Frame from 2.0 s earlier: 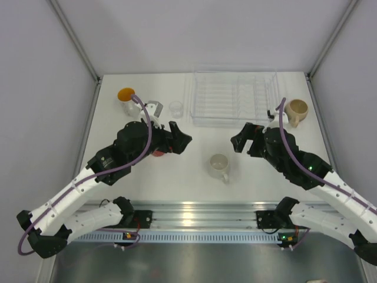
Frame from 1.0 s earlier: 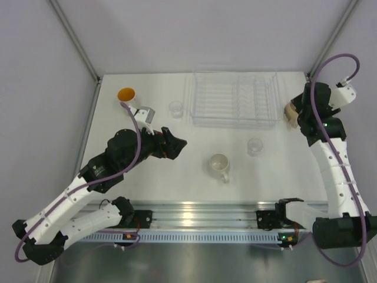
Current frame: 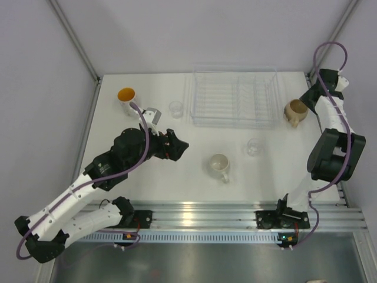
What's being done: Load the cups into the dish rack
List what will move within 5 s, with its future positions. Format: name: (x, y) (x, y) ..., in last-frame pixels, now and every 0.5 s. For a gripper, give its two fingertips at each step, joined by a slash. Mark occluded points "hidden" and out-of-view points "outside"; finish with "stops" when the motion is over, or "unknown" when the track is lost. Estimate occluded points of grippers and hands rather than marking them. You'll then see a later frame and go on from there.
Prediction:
beige round mug: (296, 111) (296, 111) (295, 108) (306, 92) (268, 102) (243, 116) (244, 117) (242, 118) (243, 117) (243, 112) (237, 94)
robot's left gripper: (169, 139)/(187, 144) (172, 140)/(190, 145) (173, 141)/(191, 147) (174, 141)/(190, 147) (183, 136)/(196, 145) (200, 136)/(210, 142) (219, 137)/(227, 142) (236, 133)/(242, 137) (241, 136)/(243, 137) (239, 132)/(241, 133) (231, 108)/(235, 110)
robot's right gripper: (305, 103)/(313, 109) (303, 110)/(310, 114) (303, 114)/(304, 114) (318, 102)/(319, 103) (279, 100)/(280, 101) (242, 116)/(243, 116) (241, 114)/(241, 114) (239, 116)/(239, 117) (239, 117)/(239, 117) (239, 116)/(241, 120) (249, 117)/(258, 124)

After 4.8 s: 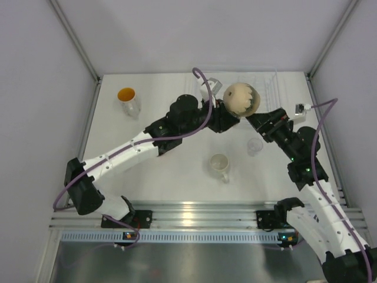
beige round mug: (242, 100) (227, 82) (225, 81) (227, 83) stops
robot's left gripper: (235, 117)/(239, 118) (221, 97)/(225, 98) (217, 95)/(220, 96) (220, 95)/(223, 96) (220, 97)/(223, 98) (222, 88)/(229, 90) (220, 92)/(228, 95) (209, 73)/(220, 77) (183, 130)/(193, 133) (174, 139)/(184, 141) (170, 140)/(180, 142)
robot's right gripper: (245, 114)/(253, 122) (256, 119)/(268, 125) (259, 124)/(274, 129) (257, 122)/(271, 127) (256, 122)/(270, 127) (255, 122)/(270, 127) (255, 122)/(271, 127) (250, 128)/(263, 129) (234, 143)/(244, 141) (222, 155)/(233, 151) (221, 158)/(230, 154)

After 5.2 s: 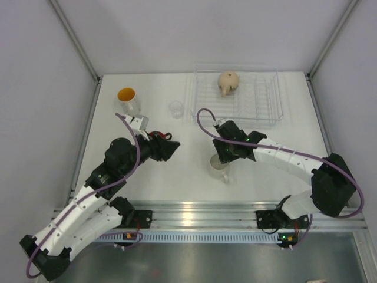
white speckled mug: (219, 166) (218, 165) (215, 158) (210, 134) (208, 126) (207, 123) (210, 124) (213, 115) (219, 90) hidden hidden
robot's left gripper: (169, 140)/(179, 143) (169, 141)/(179, 144) (171, 142)/(180, 145) (184, 138)/(190, 142) (193, 137)/(197, 140) (206, 138)/(208, 141) (218, 145)/(218, 145) (218, 139)/(219, 139) (216, 109)/(220, 109) (215, 100)/(218, 101) (204, 94)/(207, 94)
robot's right gripper: (221, 159)/(229, 156) (225, 160)/(227, 159) (224, 152)/(225, 151) (217, 127)/(218, 127) (213, 119)/(214, 119) (210, 116)/(211, 116) (212, 118)/(213, 118) (229, 123)/(238, 123) (254, 126)/(269, 128) (263, 131)/(281, 133) (266, 132)/(285, 134)

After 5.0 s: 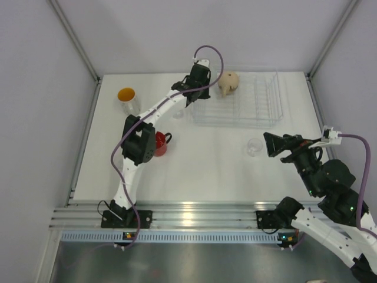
robot's left gripper: (204, 94)/(207, 94) (206, 101)/(209, 102) (204, 102)/(206, 102) (205, 103)/(208, 103) (206, 101)/(210, 101) (205, 99)/(213, 99) (205, 95)/(215, 95) (205, 93)/(217, 94) (204, 80)/(217, 82) (168, 75)/(183, 76) (128, 91)/(142, 89)
robot's right gripper: (266, 132)/(285, 134) (265, 132)/(284, 134) (265, 132)/(284, 134) (264, 132)/(284, 134) (264, 132)/(284, 134) (263, 132)/(283, 133) (263, 132)/(283, 133) (263, 134)/(283, 135) (256, 135)/(276, 136) (251, 138)/(271, 137) (254, 139)/(274, 137)

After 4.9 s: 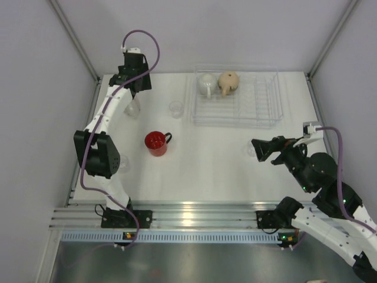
floral mug with orange interior: (129, 102) (129, 102) (129, 102) (130, 107) (134, 94) (170, 103) (193, 113) (199, 118) (201, 115) (202, 114) (207, 115)
robot's left gripper: (131, 87)/(145, 86) (131, 99)/(142, 97) (131, 100)/(141, 99) (136, 102)/(137, 102) (139, 86)/(141, 85) (168, 98)/(169, 97) (194, 112)/(194, 112) (194, 118)/(195, 119) (196, 118)/(196, 119) (197, 118)/(198, 119) (200, 119)/(200, 130)
robot's right gripper: (253, 139)/(273, 137) (253, 141)/(273, 138) (249, 143)/(269, 140) (246, 144)/(266, 141) (238, 145)/(256, 141) (223, 145)/(237, 141) (203, 142)/(213, 139) (195, 135)/(201, 133) (191, 133)/(193, 132) (194, 134)/(195, 133) (199, 134)/(200, 134)

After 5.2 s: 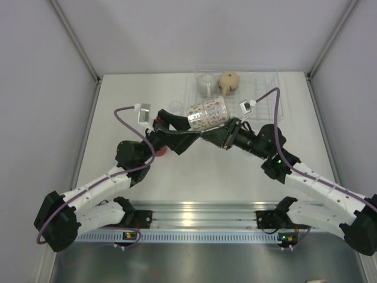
floral mug with orange interior: (209, 115) (229, 102) (231, 90) (228, 87) (224, 90) (221, 95) (222, 98) (222, 99) (222, 100) stops
robot's left gripper: (199, 119)/(201, 131) (199, 121)/(204, 130) (196, 128)/(205, 136) (184, 132)/(195, 142) (179, 134)/(191, 143) stops
robot's right gripper: (201, 133)/(203, 133) (220, 119)/(221, 120) (224, 103)/(227, 103) (227, 103)/(230, 103) (227, 104)/(230, 103) (226, 106)/(229, 105) (227, 108)/(230, 107) (227, 111)/(229, 110) (230, 112)/(232, 111) (230, 112)/(233, 109) (235, 112)/(237, 110)

